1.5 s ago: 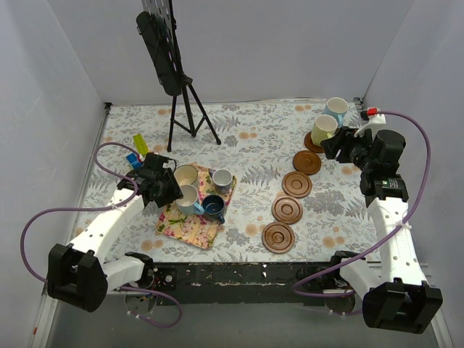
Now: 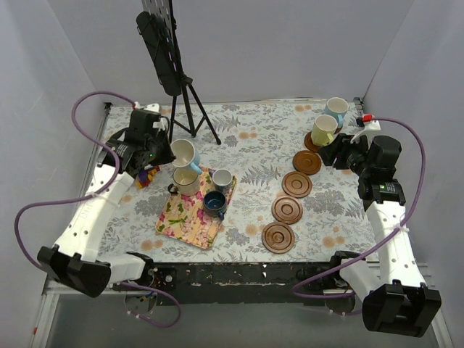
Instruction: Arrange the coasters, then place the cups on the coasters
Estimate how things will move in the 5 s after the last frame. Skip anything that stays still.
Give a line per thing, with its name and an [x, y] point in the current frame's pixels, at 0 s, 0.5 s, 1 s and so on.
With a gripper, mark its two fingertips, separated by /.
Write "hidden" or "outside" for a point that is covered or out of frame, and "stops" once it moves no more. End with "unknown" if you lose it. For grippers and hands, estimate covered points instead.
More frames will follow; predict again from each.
light blue mug: [185, 156] [213, 160] [242, 165] [251, 166] [251, 166] [251, 166] [255, 169] [270, 165] [292, 157] [301, 153] [304, 152]
robot's left gripper: [172, 156]/[175, 156] [232, 153]/[234, 154] [241, 160]/[243, 160] [242, 163]/[244, 163] [242, 163]/[244, 163] [243, 163]/[245, 163] [242, 157]/[259, 159] [223, 147]/[248, 146] [205, 140]/[229, 140] [211, 140]/[235, 142] [214, 141]/[238, 145]
robot's right gripper: [318, 148]/[330, 148] [288, 153]/[298, 148] [265, 173]/[276, 166] [251, 183]/[261, 176] [252, 184]/[261, 180] [258, 182]/[261, 181] [263, 188]/[266, 187] [271, 186]/[273, 185] [299, 171]/[302, 171] stops

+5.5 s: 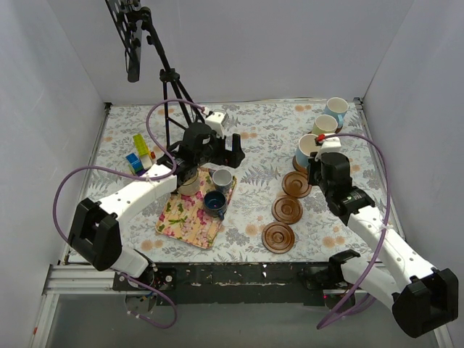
light blue mug: [308, 150] [313, 148] [314, 151] [314, 156] [313, 158] [312, 157] [313, 153] stops
robot's left gripper: [222, 149]/[245, 155] [216, 155]/[239, 162] [184, 148]/[209, 150] [165, 148]/[191, 146] stops

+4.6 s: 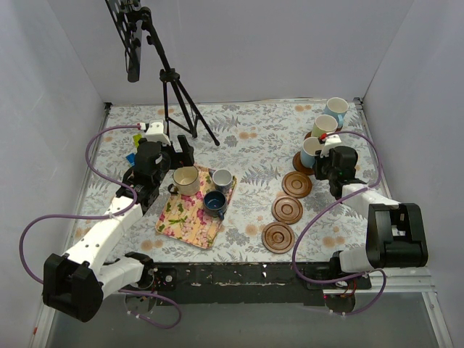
robot's left gripper: [166, 149]/[192, 147] [166, 149]/[192, 147] [167, 149]/[192, 147] [167, 149]/[193, 148] [167, 149]/[193, 148] [167, 149]/[193, 148] [167, 149]/[193, 148] [167, 149]/[193, 148] [168, 149]/[193, 148] [167, 149]/[193, 147] [163, 160]/[188, 154]
robot's right gripper: [315, 165]/[317, 164] [316, 164]/[318, 164] [315, 164]/[318, 164] [315, 164]/[317, 164] [314, 164]/[316, 164] [315, 164]/[317, 164] [314, 163]/[318, 163] [312, 159]/[322, 157] [316, 154]/[330, 153] [324, 141]/[340, 140] [321, 138]/[336, 136]

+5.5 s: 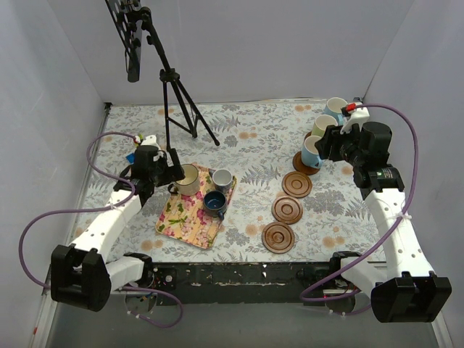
cream mug with dark handle: [186, 181] [186, 181] [187, 181] [188, 181] [188, 181] [186, 181] [184, 187] [184, 187] [188, 183] [182, 172] hidden
robot's left gripper: [160, 176]/[183, 170] [169, 174]/[186, 171] [175, 173]/[180, 173] [171, 178]/[180, 175] [173, 177]/[182, 175] [173, 181]/[175, 180] [169, 184]/[177, 181] [172, 179]/[184, 177] [175, 181]/[177, 181] [167, 175]/[169, 174] [166, 174]/[167, 173]
robot's right gripper: [316, 142]/[330, 140] [314, 145]/[327, 143] [312, 149]/[325, 147] [312, 150]/[324, 148] [311, 150]/[324, 148] [311, 152]/[324, 150] [311, 152]/[323, 151] [310, 154]/[322, 152] [305, 156]/[316, 154] [257, 167]/[267, 162] [195, 183]/[205, 174]

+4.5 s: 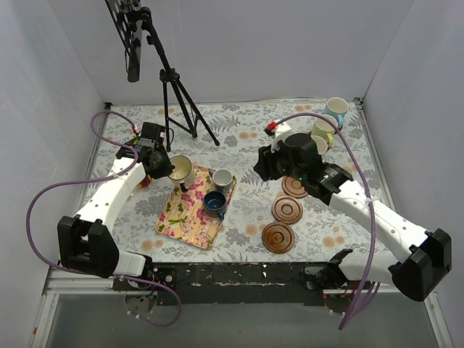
cream mug with dark handle: [181, 172] hidden hidden hidden hidden [183, 174] [185, 185] [186, 192] stops
robot's left gripper: [167, 174]/[169, 173] [166, 174]/[168, 173] [169, 175]/[171, 174] [169, 175]/[171, 173] [169, 174]/[171, 173] [173, 173]/[179, 167] [166, 179]/[183, 167] [168, 189]/[181, 181] [174, 184]/[176, 184] stops
robot's right gripper: [254, 167]/[264, 162] [194, 184]/[204, 175] [183, 188]/[191, 179] [187, 181]/[191, 177] [188, 182]/[191, 180] [195, 188]/[198, 186] [195, 192]/[198, 190] [196, 194]/[198, 191] [196, 192]/[198, 190] [195, 197]/[198, 194] [192, 201]/[197, 195]

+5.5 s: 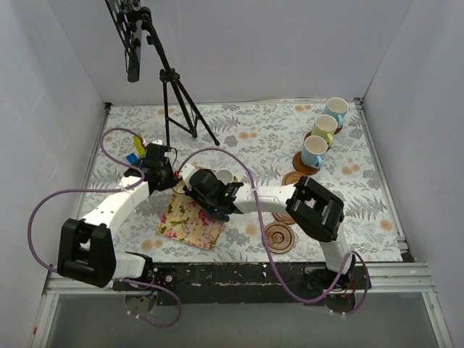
cream mug with dark handle: [183, 190] [178, 186] [176, 178] [212, 163] [276, 149] [292, 168] [297, 174] [299, 177] stops
robot's left gripper: [172, 184]/[174, 183] [153, 180]/[177, 169] [147, 168]/[171, 154] [149, 151]/[172, 138] [160, 153]/[184, 145] [161, 151]/[186, 147] stops
robot's right gripper: [195, 197]/[197, 194] [189, 192]/[191, 189] [187, 184]/[189, 182] [219, 179]/[221, 176] [287, 157]/[291, 155] [298, 182]/[301, 180] [302, 186]/[306, 185] [303, 189]/[306, 188] stops

